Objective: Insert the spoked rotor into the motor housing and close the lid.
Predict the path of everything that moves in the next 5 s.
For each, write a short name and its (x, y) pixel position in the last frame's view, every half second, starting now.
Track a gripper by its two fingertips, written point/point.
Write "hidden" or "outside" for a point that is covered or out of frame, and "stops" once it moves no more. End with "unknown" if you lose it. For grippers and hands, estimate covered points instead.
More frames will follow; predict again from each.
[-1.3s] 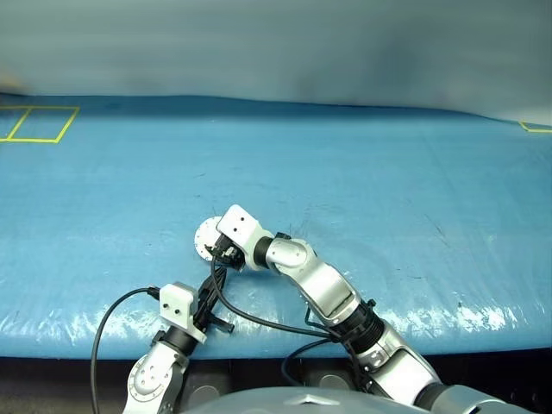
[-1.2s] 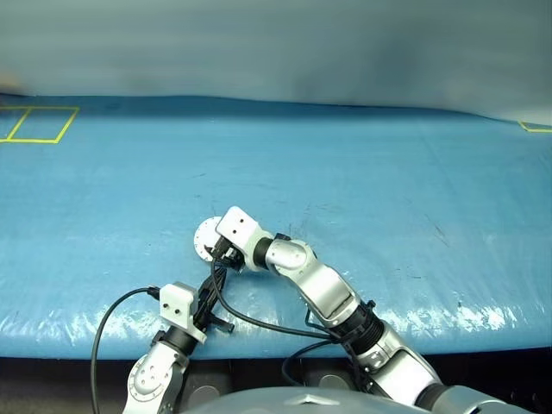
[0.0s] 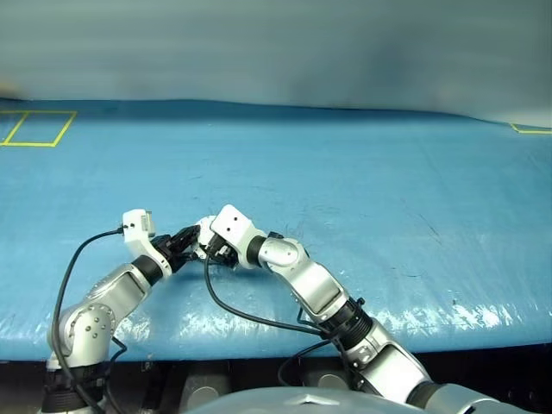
round silver motor housing: (215, 240) (216, 239) (221, 238) (229, 240) (231, 242) (230, 242) (225, 242) (224, 238) (241, 216) (240, 207) (230, 206)
left gripper: (200, 226)/(200, 253) (201, 227)/(201, 249) (205, 229)/(204, 243) (212, 231)/(210, 241) (215, 231)/(212, 242) (214, 232)/(211, 242) (208, 232)/(207, 243) (206, 213)/(203, 241) (213, 203)/(206, 230) (213, 195)/(208, 222) (215, 192)/(212, 219)
right gripper: (200, 247)/(226, 225) (203, 246)/(229, 224) (212, 248)/(239, 224) (248, 241)/(259, 235) (244, 229)/(252, 241) (231, 235)/(240, 247) (233, 236)/(241, 247) (235, 231)/(242, 243) (253, 211)/(257, 226) (253, 202)/(257, 218) (245, 202)/(250, 217)

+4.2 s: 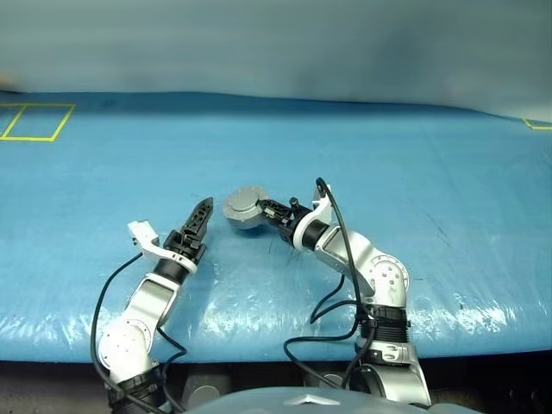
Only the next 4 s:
round silver motor housing: (246, 208) (236, 207) (227, 206) (224, 199) (236, 168) (244, 172) (236, 180) (240, 180) (242, 179)
left gripper: (212, 197)/(205, 224) (214, 194)/(209, 221) (216, 191)/(213, 218) (222, 183)/(220, 209) (238, 154)/(235, 175) (250, 160)/(245, 180) (211, 195)/(221, 209) (178, 230)/(212, 239) (189, 229)/(223, 242)
right gripper: (258, 202)/(260, 218) (250, 202)/(254, 218) (241, 202)/(248, 217) (246, 214)/(259, 219) (271, 240)/(304, 223) (271, 238)/(305, 217) (269, 238)/(303, 220) (280, 242)/(313, 226) (284, 245)/(317, 229)

